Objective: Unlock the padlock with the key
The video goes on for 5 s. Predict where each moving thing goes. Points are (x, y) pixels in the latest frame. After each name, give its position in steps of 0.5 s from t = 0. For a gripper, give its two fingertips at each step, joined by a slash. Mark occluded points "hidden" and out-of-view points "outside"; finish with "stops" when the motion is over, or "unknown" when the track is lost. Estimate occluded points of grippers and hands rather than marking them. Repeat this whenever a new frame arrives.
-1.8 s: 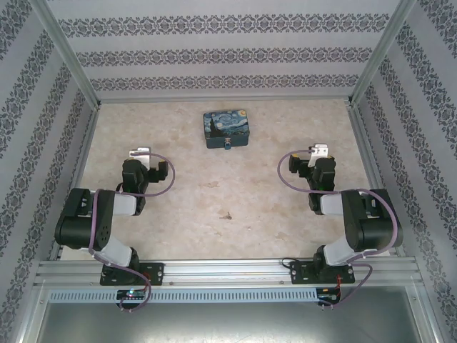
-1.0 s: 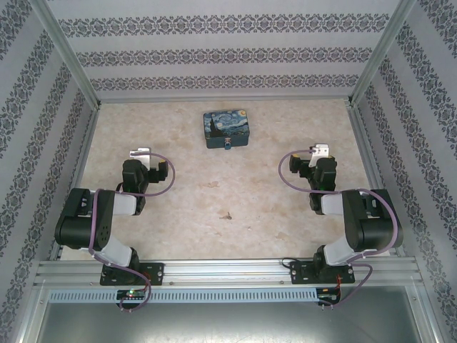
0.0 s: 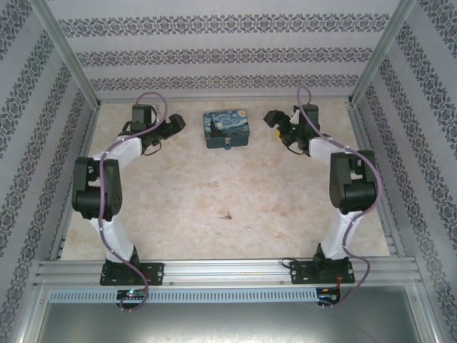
blue Starry Night tin box: (226, 129) (226, 129) (226, 130) (225, 137) (223, 156) (224, 169) (226, 172) (226, 172) (226, 172) (222, 173) (222, 173)
small blue padlock: (228, 146) (228, 146) (228, 147) (227, 155) (224, 174) (224, 189) (227, 191) (227, 191) (227, 191) (221, 192) (221, 192)
robot's left gripper: (165, 134)/(182, 124) (194, 132)/(208, 120) (204, 127)/(217, 115) (205, 135)/(219, 123) (202, 157)/(218, 147) (201, 172)/(219, 162) (199, 169)/(218, 161) (184, 168)/(204, 160) (179, 174)/(198, 166) (179, 175)/(198, 166) (176, 181)/(195, 171)
robot's right gripper: (266, 119)/(276, 132) (251, 116)/(259, 130) (243, 114)/(248, 124) (243, 125)/(248, 133) (240, 148)/(246, 155) (238, 161)/(247, 169) (242, 158)/(259, 169) (249, 171)/(265, 180) (234, 172)/(251, 179) (233, 179)/(249, 184) (228, 211)/(244, 208)

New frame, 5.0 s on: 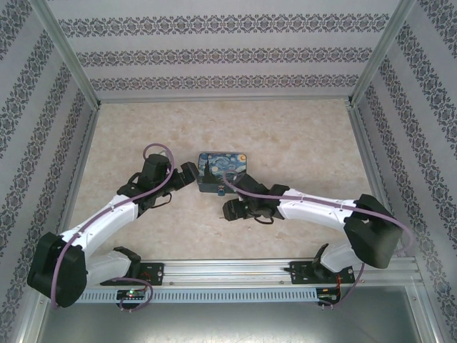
robot's right gripper: (228, 212)/(244, 209) (226, 213)/(236, 210) (220, 214)/(230, 210) (214, 216)/(223, 211) (215, 219)/(225, 214) (218, 221)/(230, 215) (222, 217)/(236, 212) (230, 209)/(243, 212) (231, 213)/(243, 218) (232, 215)/(242, 220) (233, 218)/(242, 221)

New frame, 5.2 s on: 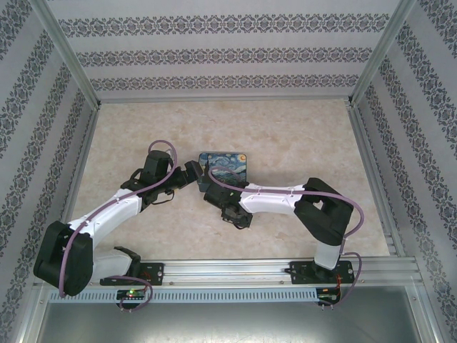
robot's left gripper: (182, 181)/(201, 170) (182, 181)/(201, 170) (183, 181)/(201, 170) (186, 183)/(203, 170) (200, 175)/(207, 156) (209, 168)/(210, 153) (219, 168)/(218, 154) (221, 163)/(220, 150) (224, 169)/(223, 149) (223, 164)/(222, 151) (223, 162)/(222, 152)
robot's right gripper: (234, 218)/(240, 220) (236, 219)/(236, 219) (239, 216)/(239, 216) (236, 193)/(237, 193) (233, 171)/(234, 171) (223, 162)/(224, 162) (221, 158)/(221, 158) (220, 157)/(220, 158) (222, 155)/(222, 155) (224, 161)/(225, 161) (226, 161)/(226, 161)

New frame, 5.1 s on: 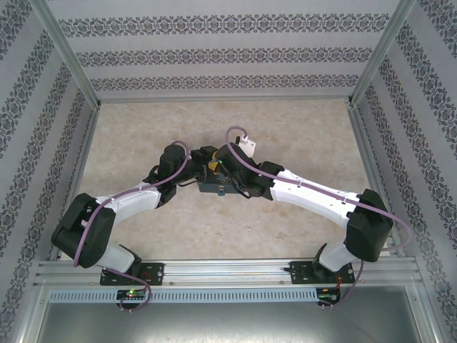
small metal keys on a ring: hidden hidden hidden hidden (226, 158) (226, 154) (226, 150) (224, 147) (222, 146) (225, 156) (228, 163)
robot's left gripper: (223, 162)/(222, 152) (223, 161)/(223, 155) (223, 158)/(223, 156) (223, 158)/(223, 158) (225, 150)/(225, 150) (229, 144)/(229, 144) (224, 142)/(224, 142) (221, 138)/(221, 138) (221, 138)/(221, 138) (214, 150)/(221, 139) (215, 156)/(223, 141)
robot's right gripper: (226, 161)/(226, 161) (226, 160)/(226, 160) (230, 160)/(230, 161) (231, 159)/(231, 160) (254, 160)/(270, 171) (243, 148)/(248, 155) (233, 138)/(235, 144) (225, 143)/(227, 148) (222, 146)/(222, 148) (226, 152)/(226, 152) (229, 163)/(229, 164)

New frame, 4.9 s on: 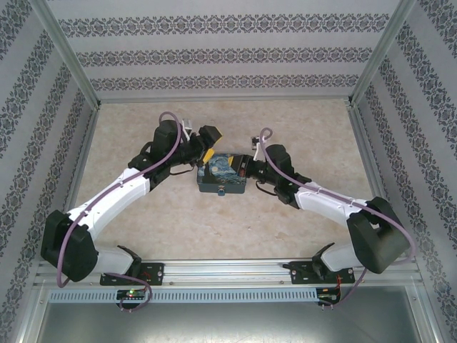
small metal keys on a ring: (228, 163) hidden hidden hidden hidden hidden hidden (228, 139) (227, 135) stops
robot's left gripper: (214, 151)/(222, 136) (216, 164)/(222, 152) (220, 167)/(224, 159) (223, 164)/(225, 161) (225, 163)/(225, 163) (228, 147)/(228, 147) (228, 133)/(228, 133) (229, 123)/(229, 123) (229, 120)/(229, 120) stops
robot's right gripper: (230, 160)/(230, 160) (222, 166)/(223, 166) (224, 169)/(224, 169) (222, 168)/(223, 168) (220, 170)/(233, 164) (248, 149)/(258, 154) (237, 139)/(240, 145) (230, 130)/(231, 134) (228, 128)/(228, 131) (228, 127)/(228, 130) (229, 131)/(229, 133)

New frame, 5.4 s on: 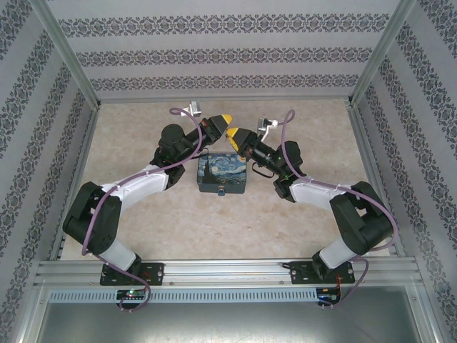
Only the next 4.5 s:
robot's left gripper: (230, 117)/(231, 117) (230, 118)/(230, 117) (229, 117)/(229, 117) (227, 122)/(232, 116) (222, 127)/(228, 119) (228, 132)/(231, 126) (229, 130)/(231, 126) (229, 126)/(229, 126) (229, 126)/(229, 126) (233, 121)/(233, 121)
robot's right gripper: (228, 131)/(228, 134) (228, 130)/(227, 132) (227, 130)/(227, 131) (232, 138)/(232, 138) (234, 141)/(234, 142) (230, 138)/(230, 138) (230, 138)/(230, 138) (230, 138)/(230, 139) (247, 130)/(247, 139) (241, 130)/(242, 135)

